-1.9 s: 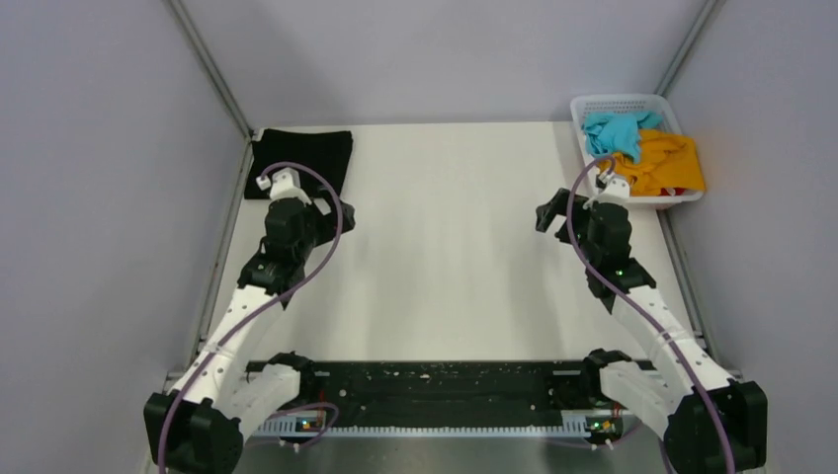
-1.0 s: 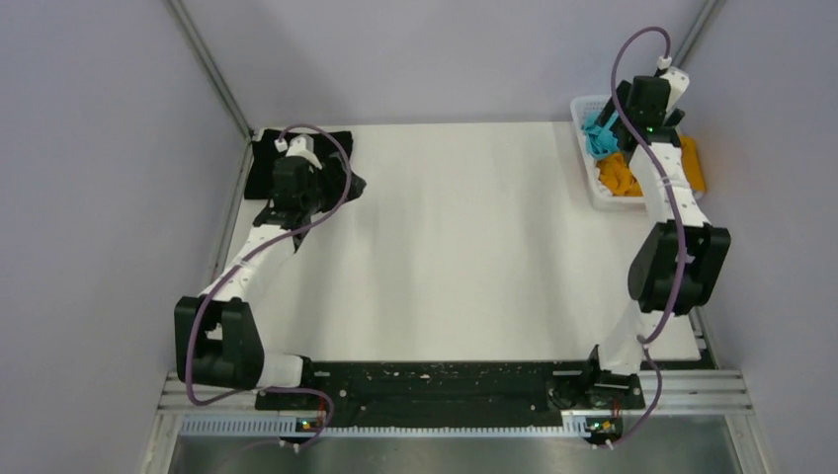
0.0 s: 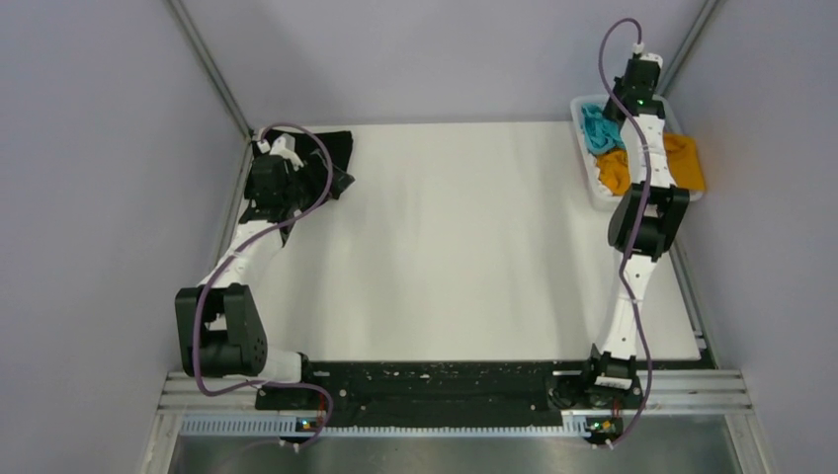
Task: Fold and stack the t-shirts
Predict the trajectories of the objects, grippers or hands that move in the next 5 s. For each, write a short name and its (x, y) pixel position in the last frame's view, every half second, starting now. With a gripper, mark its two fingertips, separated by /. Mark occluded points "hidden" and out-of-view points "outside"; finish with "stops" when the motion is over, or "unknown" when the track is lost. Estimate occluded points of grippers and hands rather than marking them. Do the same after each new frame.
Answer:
turquoise t-shirt: (615, 130) (558, 99) (436, 129) (438, 222) (448, 244) (448, 244) (448, 244) (447, 244) (442, 249) stops
robot's left gripper: (326, 192)/(351, 177) (323, 186)/(348, 172) (302, 199)/(329, 183) (296, 231)/(323, 210) (350, 262)/(378, 248) (378, 276)/(400, 267) (399, 265)/(399, 265) (392, 245)/(392, 245) (358, 220)/(358, 220) (355, 225)/(355, 225) (352, 226)/(352, 226)
robot's right gripper: (612, 113)/(613, 113) outside (454, 28)/(455, 27) (511, 183)/(531, 188) (545, 197)/(580, 209) (560, 208)/(596, 224) (562, 220)/(598, 237) (558, 248)/(581, 262) (552, 248)/(573, 261) (557, 231)/(577, 242) (554, 236)/(570, 242)

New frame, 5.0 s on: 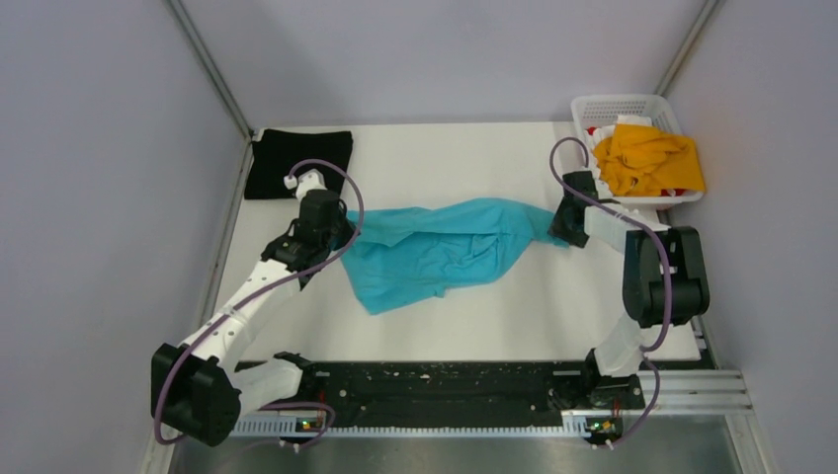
turquoise t-shirt: (441, 249) (438, 250) (439, 209) (436, 161) (435, 162) (451, 107) (445, 105) (453, 199) (447, 214) (447, 232) (448, 237)
robot's left gripper: (352, 226)/(352, 226) (347, 226)/(347, 226) (316, 133)/(316, 133) (244, 79)/(244, 79) (267, 8)/(267, 8) outside (311, 91)/(311, 91) (353, 259)/(353, 259) (344, 291)/(344, 291) (335, 349)/(351, 334) (340, 286)/(368, 263)
robot's right gripper: (556, 236)/(569, 242) (559, 236)/(559, 237) (579, 129)/(580, 129) (642, 74)/(643, 74) (615, 50)/(616, 50) outside (591, 105)/(592, 105) (560, 233)/(561, 233) (572, 266)/(573, 266) (582, 282)/(588, 284) (535, 246)/(571, 255)

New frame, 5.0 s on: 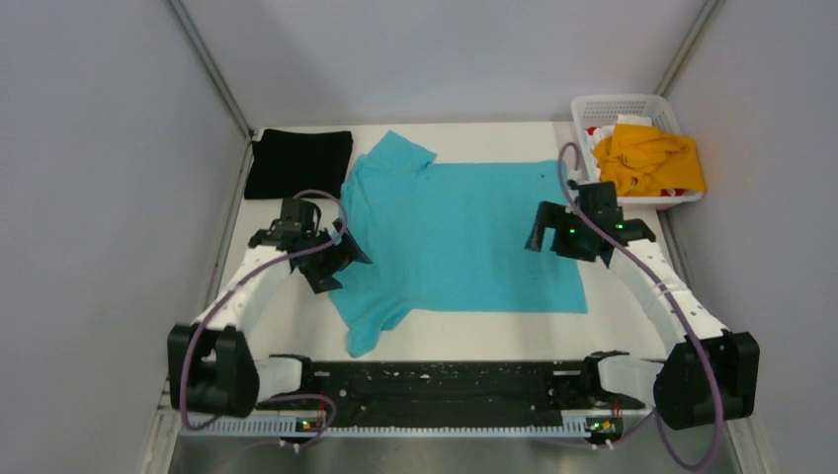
robot's left gripper: (342, 285)/(369, 262) (345, 266)/(371, 245) (345, 260)/(372, 240) (344, 260)/(371, 241) (340, 266)/(369, 248) (344, 271)/(373, 253) (345, 298)/(375, 280) (335, 294)/(368, 278) (343, 357)/(376, 347) (357, 362)/(372, 357) (371, 363)/(371, 363)
robot's right gripper: (527, 246)/(563, 253) (401, 339)/(412, 312) (367, 335)/(376, 304) (381, 345)/(389, 314) (400, 359)/(409, 329) (460, 239)/(494, 233) (517, 269)/(553, 278) (529, 257)/(565, 272) (535, 258)/(571, 272) (536, 255)/(573, 268) (546, 252)/(581, 268)

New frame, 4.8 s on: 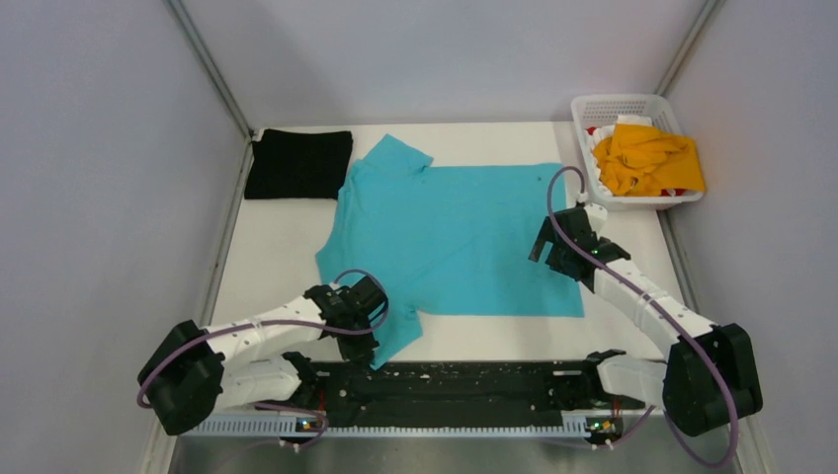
turquoise t-shirt: (445, 242) (445, 242) (445, 242) (445, 242) (445, 238) (446, 228) (446, 218) (446, 215) (446, 215) (446, 215) (448, 242)
robot's left gripper: (371, 362)/(371, 361) (372, 360)/(372, 360) (376, 355)/(376, 355) (378, 350)/(378, 350) (393, 306)/(393, 306) (378, 253)/(378, 253) (374, 224)/(374, 224) (365, 206)/(365, 206) (347, 206)/(373, 186) (358, 239)/(384, 220) (356, 271)/(381, 250)
robot's right gripper: (540, 253)/(577, 267) (563, 275)/(593, 297) (573, 306)/(583, 316) (574, 307)/(575, 308) (571, 287)/(571, 287) (571, 257)/(571, 257) (573, 239)/(573, 240) (566, 224)/(567, 225) (553, 207)/(584, 227) (505, 223)/(537, 234) (514, 255)/(547, 266)

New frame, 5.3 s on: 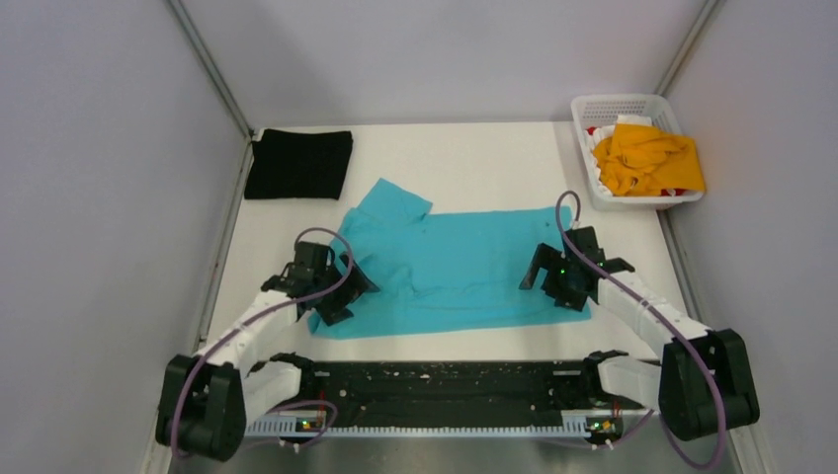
turquoise t-shirt: (449, 268) (447, 280) (443, 285) stops
robot's left gripper: (351, 313)/(376, 289) (342, 325)/(366, 298) (332, 321)/(358, 294) (344, 200)/(376, 183) (365, 182)/(394, 177) (377, 190)/(396, 188) (380, 192)/(388, 191) (381, 195)/(381, 195) (374, 201)/(374, 201) (378, 211)/(378, 211) (378, 209)/(378, 209)
robot's right gripper: (521, 287)/(554, 303) (518, 309)/(553, 325) (520, 278)/(555, 294) (537, 238)/(572, 255) (538, 240)/(573, 257) (538, 242)/(574, 258) (540, 242)/(575, 258) (542, 241)/(577, 257) (552, 226)/(585, 242) (557, 216)/(577, 225) (563, 223)/(577, 229)

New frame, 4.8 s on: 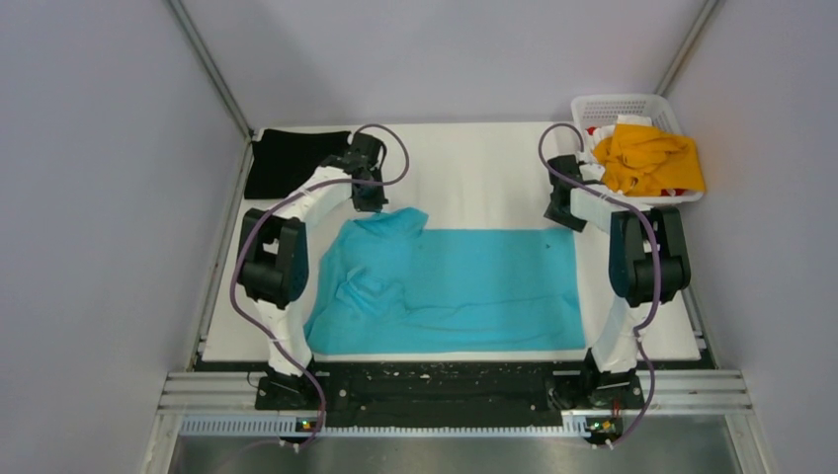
turquoise t-shirt: (443, 287) (443, 287) (443, 289) (444, 293) (442, 302) (441, 306) (441, 308) (441, 308) (456, 276) (456, 240) (453, 237)
robot's left gripper: (379, 210)/(379, 210) (377, 209)/(377, 209) (373, 213)/(373, 213) (359, 237)/(359, 237) (343, 266)/(343, 266) (337, 279)/(337, 279) (319, 336)/(350, 318) (348, 295)/(379, 276) (388, 238)/(416, 220) (455, 151)/(468, 131) (456, 148)/(474, 131)
robot's right gripper: (560, 220)/(576, 227) (569, 227)/(573, 228) (573, 226)/(573, 226) (581, 238)/(581, 238) (585, 252)/(585, 252) (588, 256)/(589, 256) (581, 262)/(609, 274) (513, 261)/(548, 267) (495, 277)/(528, 281) (444, 305)/(471, 296) (453, 282)/(483, 273)

